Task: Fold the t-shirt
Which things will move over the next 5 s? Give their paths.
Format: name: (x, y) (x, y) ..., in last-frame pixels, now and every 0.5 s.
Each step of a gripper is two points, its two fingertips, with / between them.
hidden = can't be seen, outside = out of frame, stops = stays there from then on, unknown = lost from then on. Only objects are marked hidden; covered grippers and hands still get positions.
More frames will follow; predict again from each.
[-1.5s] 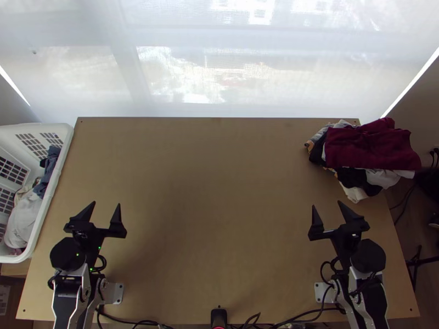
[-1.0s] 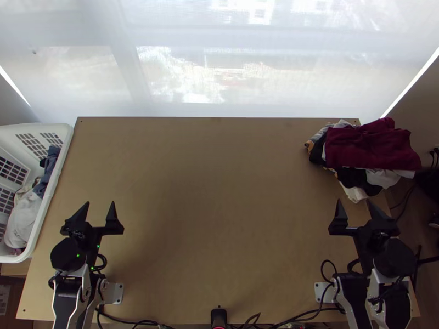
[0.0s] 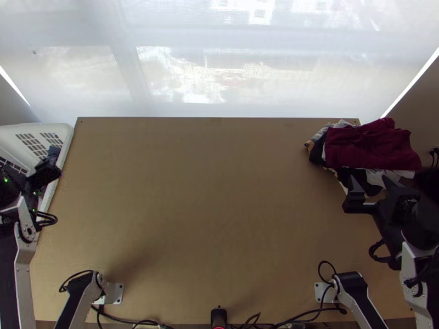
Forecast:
blue t-shirt: (47, 172) (47, 172) (47, 172) (47, 172) (47, 172) (46, 173) (29, 173) (31, 137) (69, 145) (130, 182) (137, 195)
robot's left gripper: (19, 176)/(47, 161) outside/(18, 152) (2, 176)/(21, 160) (29, 191)/(46, 178) (31, 191)/(47, 178) (33, 186)/(34, 185) (7, 154)/(7, 154) outside (86, 95)/(86, 95) (162, 162)/(162, 162) (190, 227)/(193, 230)
robot's right gripper: (346, 174)/(381, 173) (343, 176)/(378, 173) (346, 176)/(382, 171) (351, 176)/(388, 171) (355, 176)/(394, 172) (358, 177)/(396, 173) (358, 176)/(397, 172) (353, 166)/(393, 159) (361, 171)/(404, 163) (362, 177)/(404, 170) (361, 179)/(403, 173)

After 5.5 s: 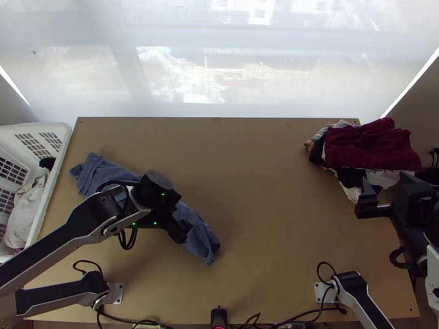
blue t-shirt: (145, 204) (145, 204) (145, 204) (151, 202) (215, 208) (229, 216) stops
robot's left gripper: (177, 212)/(195, 231) (141, 195)/(161, 206) (148, 207)/(152, 209) (185, 200)/(185, 200) (250, 190)/(250, 190) (268, 202)/(279, 226) (216, 178)/(232, 199) (175, 195)/(191, 212) (170, 203)/(186, 218) (180, 209)/(192, 218) (190, 214)/(190, 214)
robot's right gripper: (358, 176)/(399, 170) (351, 170)/(390, 163) (350, 172)/(389, 164) (349, 172)/(388, 164) (351, 174)/(390, 167) (350, 175)/(388, 168) (331, 181)/(366, 170) (304, 206)/(330, 187) (302, 209)/(327, 189) (303, 208)/(328, 189) (297, 215)/(320, 195)

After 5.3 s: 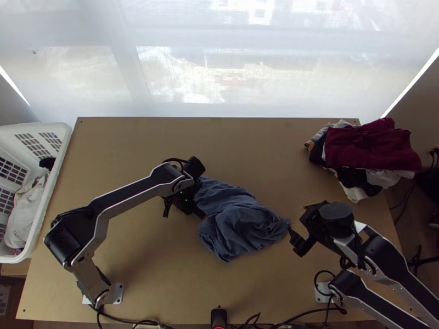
blue t-shirt: (229, 216) (229, 216) (229, 216) (229, 216) (230, 216) (232, 211) (239, 192) (246, 172) (250, 151) (250, 144) (241, 154)
robot's left gripper: (189, 213)/(189, 213) (186, 213)/(186, 213) (186, 214)/(186, 214) (186, 214)/(186, 214) (186, 213)/(186, 213) (183, 203)/(183, 203) (171, 178)/(171, 178) (144, 141)/(144, 141) (108, 108)/(108, 108) (64, 74)/(64, 74) (98, 128)/(98, 128)
robot's right gripper: (286, 229)/(304, 207) (269, 239)/(282, 217) (262, 242)/(273, 221) (261, 236)/(270, 218) (268, 226)/(269, 224) (274, 206)/(274, 206) (293, 171)/(294, 170) (326, 137)/(327, 136) (370, 105)/(371, 104) (409, 62)/(410, 62) (341, 90)/(342, 90)

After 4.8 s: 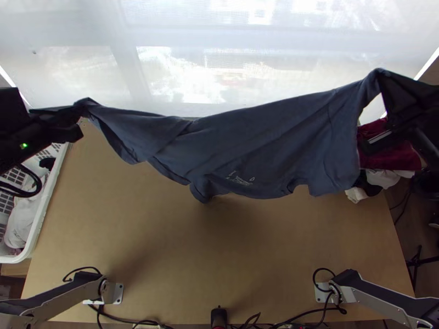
blue t-shirt: (250, 143) (228, 171) (228, 170) (229, 166) stops
robot's left gripper: (84, 106)/(84, 106) (113, 149)/(113, 149) (136, 143)/(136, 143) (149, 128)/(149, 128) (156, 121)/(156, 121) (161, 129)/(171, 129) (175, 164)/(187, 168) (182, 184)/(192, 190) (183, 178)/(193, 185) (186, 181)/(191, 184) (186, 182)/(186, 182)
robot's right gripper: (375, 66)/(376, 66) (306, 125)/(307, 125) (287, 143)/(287, 142) (296, 124)/(296, 124) (292, 119)/(293, 118) (287, 122)/(288, 122) (286, 123)/(286, 123) (287, 125)/(287, 124) (287, 126)/(288, 126) (288, 125)/(289, 125) (290, 123)/(291, 123)

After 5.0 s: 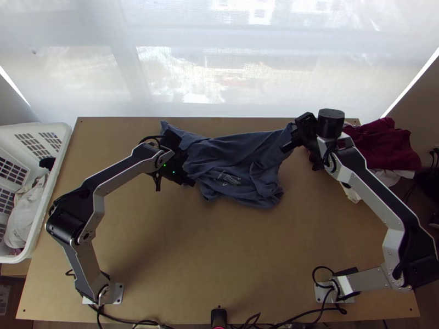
blue t-shirt: (229, 164) (233, 160) (235, 154) (238, 147) (240, 141) (231, 156) (222, 171) (225, 144) (214, 155) (217, 191) (211, 190)
robot's left gripper: (186, 182)/(186, 182) (183, 155)/(183, 155) (160, 115)/(160, 115) (119, 89)/(119, 89) (68, 89)/(68, 89) (42, 118)/(42, 118) (55, 112)/(55, 112) (31, 109)/(31, 109) outside outside (77, 135)/(77, 135)
robot's right gripper: (290, 123)/(291, 123) (295, 114)/(295, 113) (311, 96)/(312, 95) (345, 94)/(346, 93) (418, 84)/(419, 84) outside (375, 104)/(376, 104) (377, 65)/(378, 64) (416, 57)/(417, 56) (433, 128)/(434, 127) (328, 124)/(329, 123)

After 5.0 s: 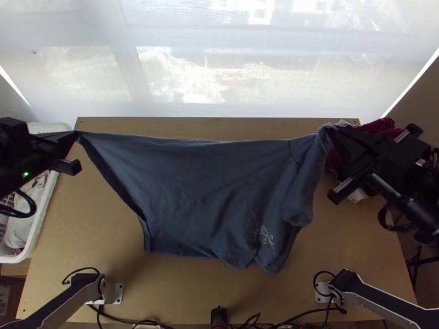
robot's left gripper: (77, 135)/(77, 135) (116, 128)/(116, 128) (132, 130)/(132, 130) (143, 130)/(143, 130) (148, 124)/(148, 124) (143, 127)/(150, 128) (135, 168)/(145, 170) (141, 191)/(152, 194) (145, 195)/(156, 198) stops
robot's right gripper: (328, 124)/(329, 123) (291, 115)/(291, 115) (280, 113)/(280, 113) (273, 108)/(273, 108) (271, 105)/(271, 105) (261, 110)/(279, 99) (263, 116)/(286, 105) (259, 150)/(279, 137) (245, 167)/(262, 154) (247, 166)/(254, 161) (264, 151)/(264, 151)

